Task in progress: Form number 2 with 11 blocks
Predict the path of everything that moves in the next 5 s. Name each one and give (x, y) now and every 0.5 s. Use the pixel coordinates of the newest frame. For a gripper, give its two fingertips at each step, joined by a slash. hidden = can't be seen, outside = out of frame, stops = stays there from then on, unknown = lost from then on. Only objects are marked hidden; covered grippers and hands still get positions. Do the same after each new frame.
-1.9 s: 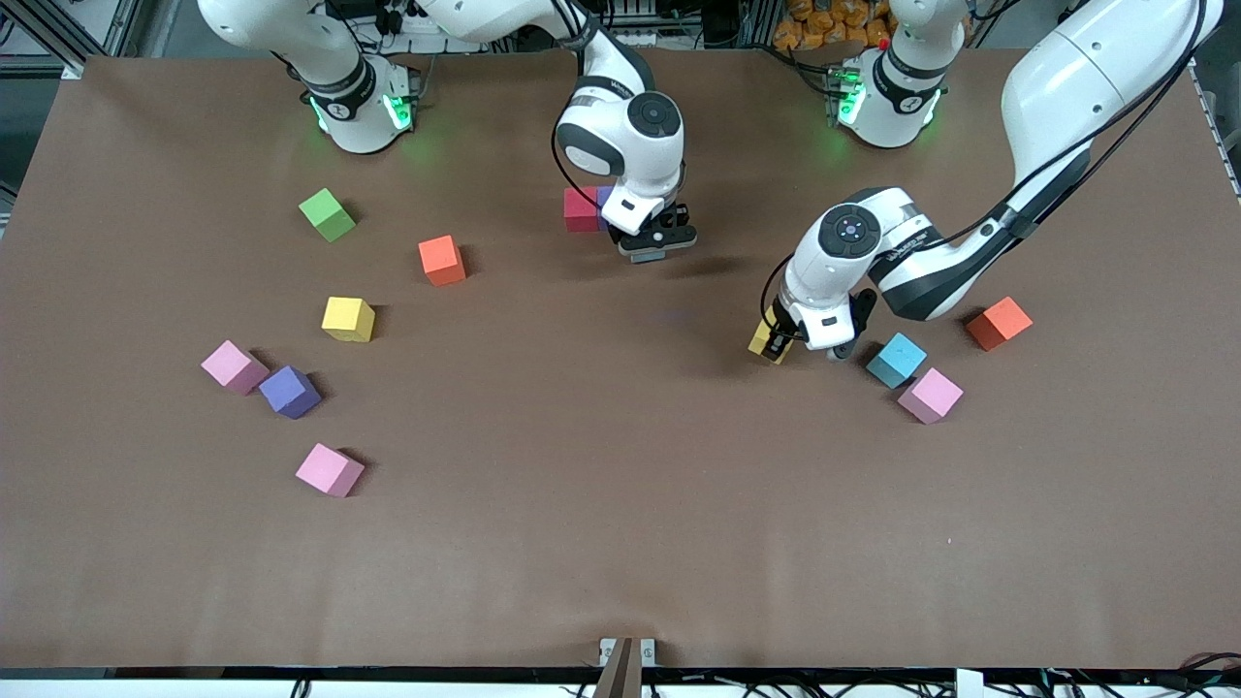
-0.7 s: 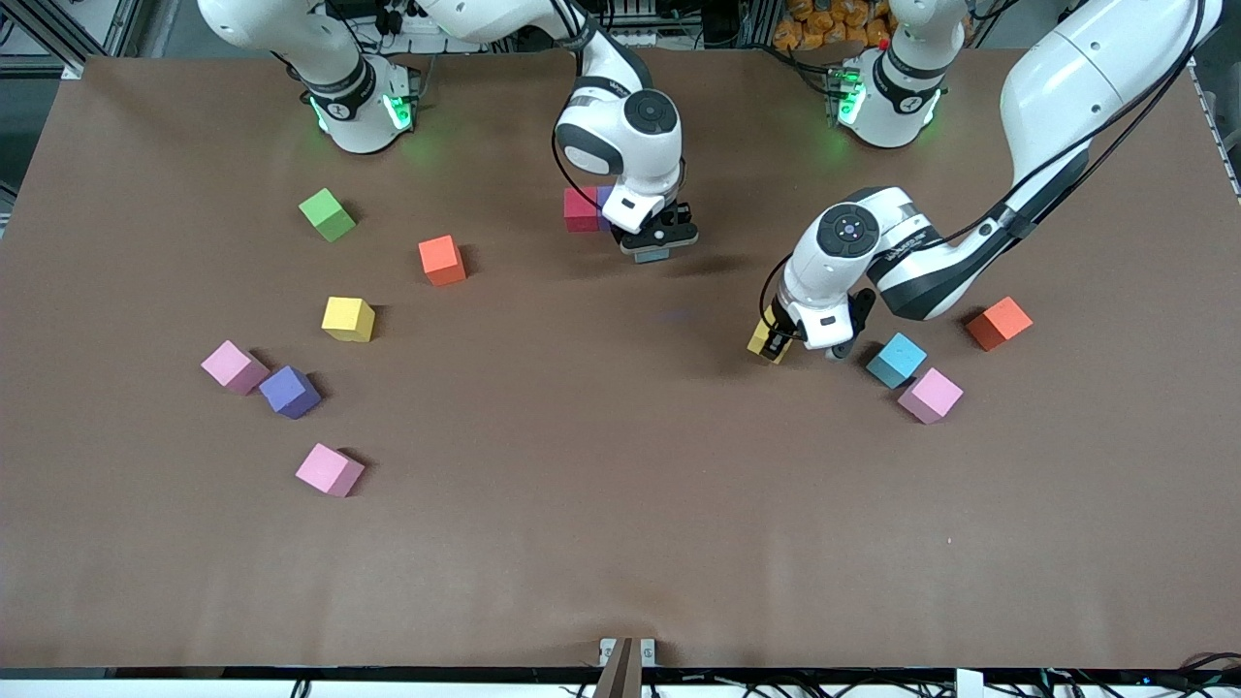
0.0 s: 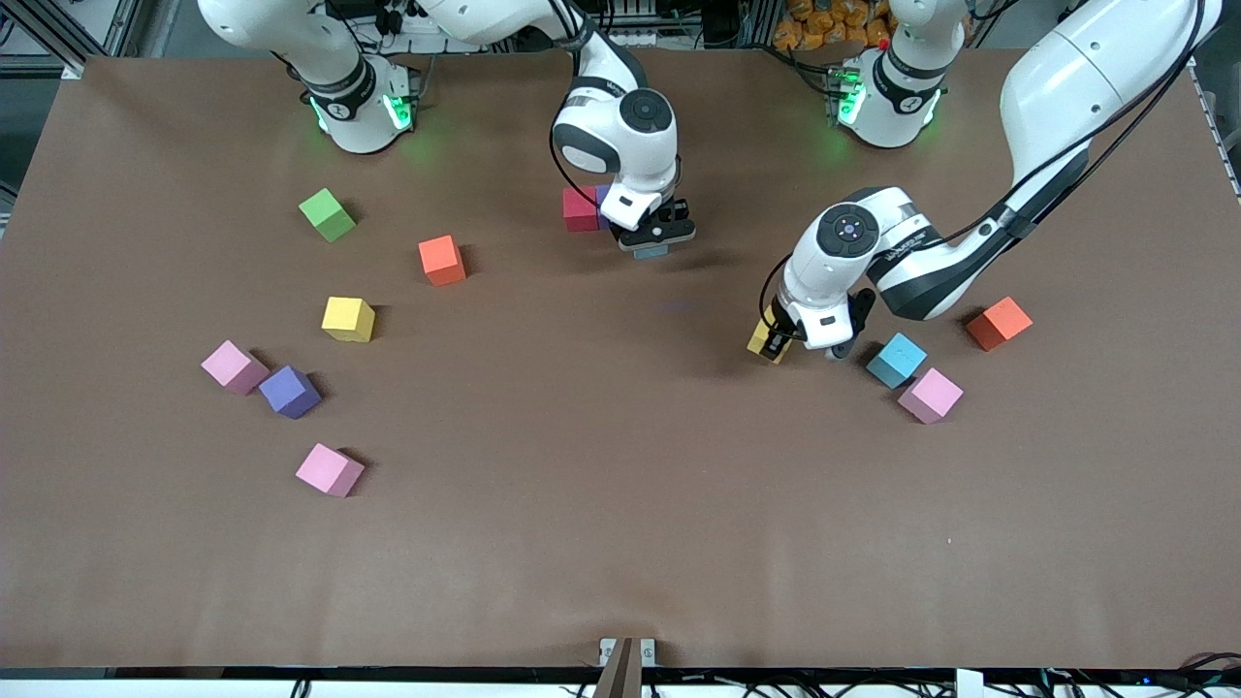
yellow cube: (772, 339) (768, 339) (767, 341) (767, 342) (766, 343) (730, 337) (698, 310) (676, 286) hidden hidden hidden
robot's left gripper: (769, 351)/(783, 325) (766, 350)/(781, 325) (764, 350)/(781, 325) (764, 350)/(781, 326) (762, 354)/(781, 331) (724, 346)/(748, 327) (680, 308)/(710, 298) (661, 288)/(692, 283) (644, 273)/(675, 271) (640, 274)/(671, 271) (632, 277)/(679, 271)
robot's right gripper: (634, 245)/(662, 240) (634, 244)/(663, 239) (632, 243)/(666, 238) (629, 246)/(670, 240) (619, 251)/(666, 245) (546, 273)/(598, 266) (431, 329)/(483, 313) (363, 372)/(410, 344) (329, 423)/(370, 387) (300, 466)/(339, 425) (291, 492)/(325, 447)

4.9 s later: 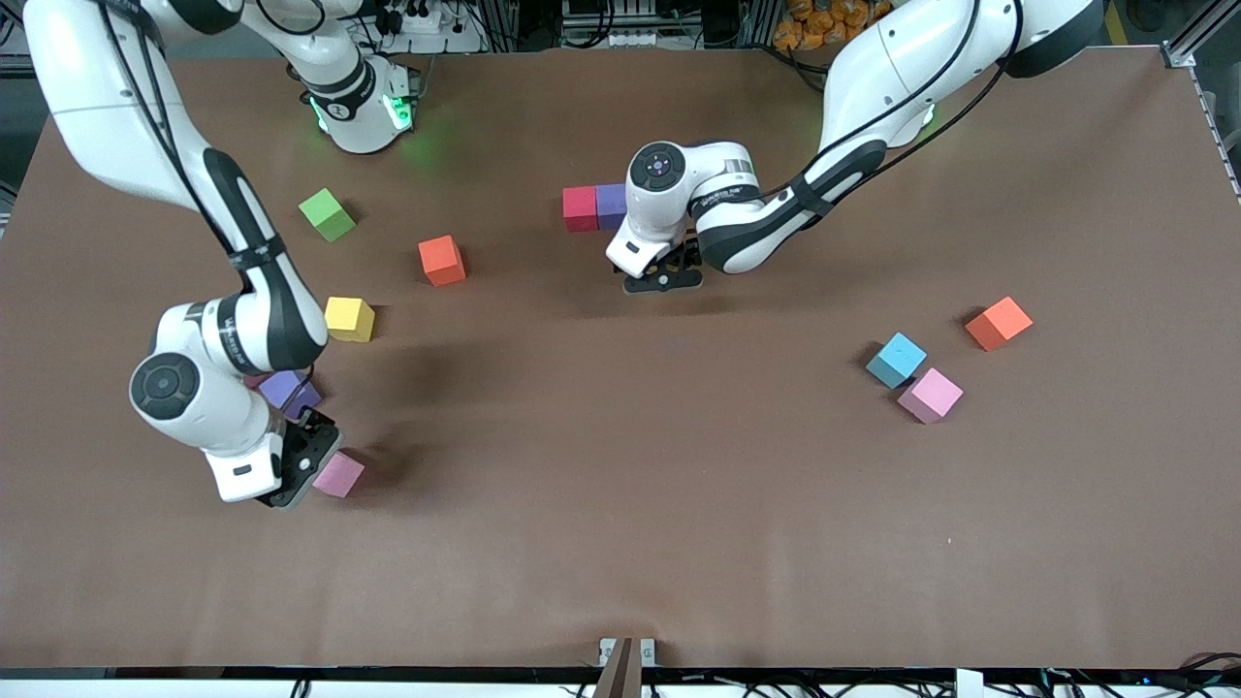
pink cube: (332, 471) (333, 471) (333, 471) (356, 464) (414, 431) (485, 385) (556, 338) (600, 302) (607, 287) (608, 279) (611, 275)
robot's left gripper: (633, 275)/(679, 270) (645, 295)/(693, 283) (730, 361)/(771, 330) (852, 401)/(881, 357) (930, 414)/(949, 366) (939, 417)/(958, 371) (935, 420)/(956, 377) (932, 424)/(952, 382) (924, 422)/(945, 381) stops
robot's right gripper: (292, 491)/(326, 445) (312, 491)/(343, 447) (319, 489)/(347, 451) (339, 477)/(362, 451) (402, 441)/(422, 415) (525, 387)/(533, 357) (581, 346)/(582, 318) (601, 316)/(601, 289) (612, 298)/(612, 272) (611, 291)/(612, 264) (615, 289)/(616, 263)

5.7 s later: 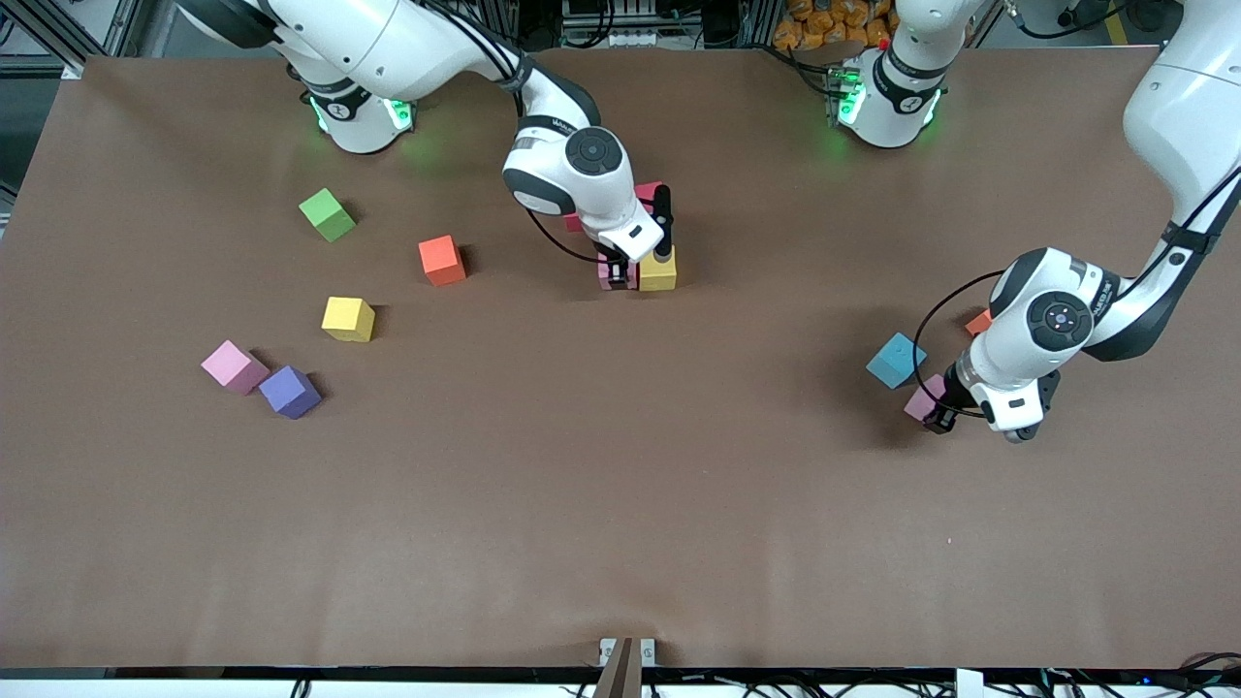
pink cube: (933, 401) (936, 400) (937, 399) (933, 397) (929, 396) (913, 388) (889, 377) (853, 364) (817, 353) (767, 336) (677, 303)
robot's left gripper: (931, 422)/(943, 396) (937, 423)/(950, 396) (939, 423)/(951, 395) (930, 419)/(943, 391) (931, 419)/(942, 390) (918, 412)/(929, 383) (893, 400)/(903, 369) (845, 383)/(853, 352) (827, 377)/(833, 345) (772, 356)/(776, 324) (686, 322)/(686, 290)
robot's right gripper: (621, 283)/(621, 257) (622, 284)/(622, 258) (622, 284)/(622, 259) (622, 289)/(622, 259) (620, 295)/(620, 253) (619, 296)/(619, 253) (615, 295)/(616, 251) (615, 284)/(616, 238) (561, 305)/(567, 257) (432, 370)/(438, 317) (297, 411)/(314, 357)

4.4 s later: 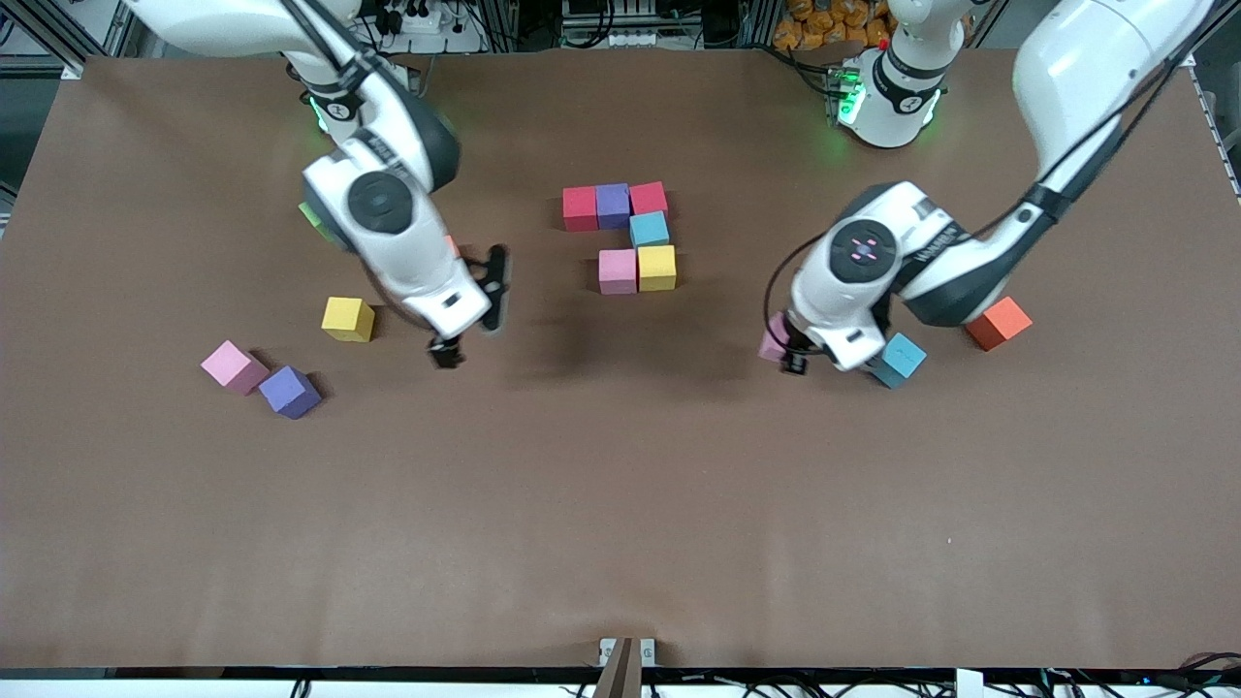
pink cube: (781, 341) (691, 306) (628, 290) (595, 276) (586, 274) stops
purple cube: (289, 392) (289, 392) (289, 392) (289, 392) (289, 392) (289, 392) (291, 392) (292, 393) (294, 397) (320, 391) (335, 387)
robot's left gripper: (785, 361)/(790, 329) (699, 326)/(701, 294) (630, 304)/(629, 273) (599, 286)/(597, 256) (586, 287)/(584, 258) stops
robot's right gripper: (453, 361)/(459, 309) (310, 409)/(325, 355) (252, 413)/(276, 361) (244, 396)/(273, 347) (236, 393)/(280, 356) (258, 399)/(302, 367) (266, 405)/(307, 374) (277, 401)/(302, 381) (275, 403)/(301, 384) (302, 397)/(330, 378) (317, 390)/(346, 374)

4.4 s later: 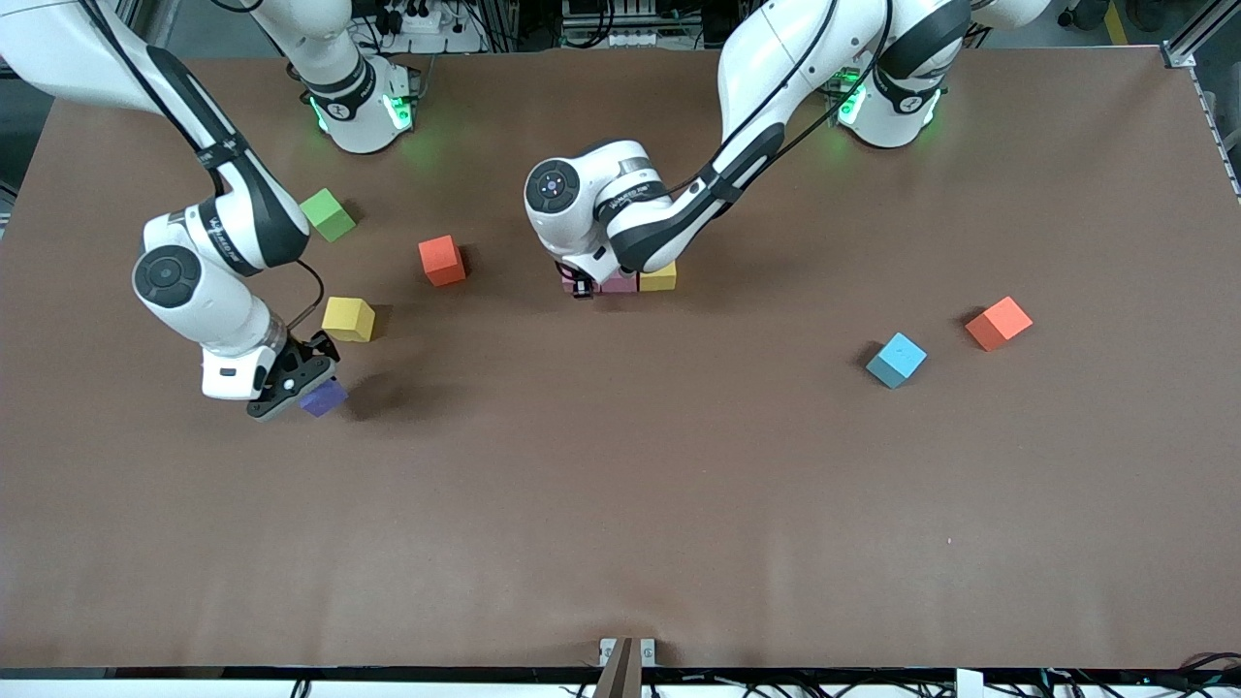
purple cube: (318, 392) (333, 388) (348, 384) (363, 379) (379, 372) (396, 364) (464, 338) (548, 306) (577, 302) stops
robot's left gripper: (586, 288)/(584, 260) (585, 288)/(582, 261) (586, 291)/(584, 264) (583, 298)/(580, 253) (576, 291)/(573, 245) (606, 300)/(602, 251) (723, 378)/(715, 323) (832, 421)/(826, 363) (889, 426)/(891, 368) (892, 425)/(901, 368) (887, 413)/(908, 362)
robot's right gripper: (299, 398)/(326, 379) (313, 391)/(342, 375) (337, 384)/(366, 369) (339, 384)/(368, 369) (353, 375)/(382, 360) (372, 366)/(402, 353) (464, 327)/(495, 318) (536, 300)/(566, 296) (568, 301)/(597, 298) stops

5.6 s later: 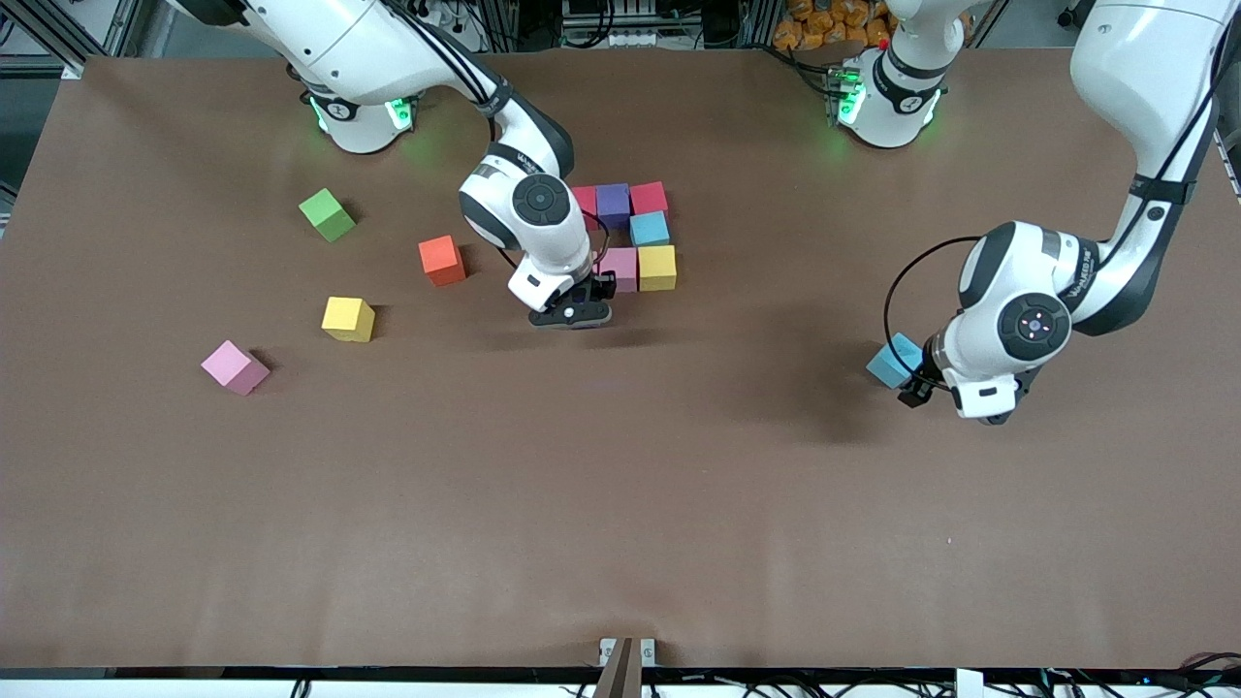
light blue cube: (896, 359) (896, 359) (896, 359) (896, 359) (896, 359) (876, 370) (821, 379) (751, 382) hidden hidden hidden
robot's left gripper: (908, 390)/(936, 346) (897, 385)/(924, 343) (899, 386)/(926, 344) (887, 384)/(913, 344) (886, 378)/(905, 350) (875, 388)/(891, 362) (819, 396)/(841, 372) (743, 392)/(771, 375) (659, 374)/(691, 364) (615, 376)/(647, 369) (591, 367)/(622, 362)
robot's right gripper: (566, 308)/(594, 305) (565, 308)/(593, 305) (564, 309)/(592, 305) (564, 309)/(592, 306) (563, 309)/(594, 305) (561, 309)/(597, 306) (552, 322)/(594, 319) (493, 340)/(545, 336) (350, 378)/(406, 363) (261, 394)/(314, 369) (238, 394)/(284, 363)

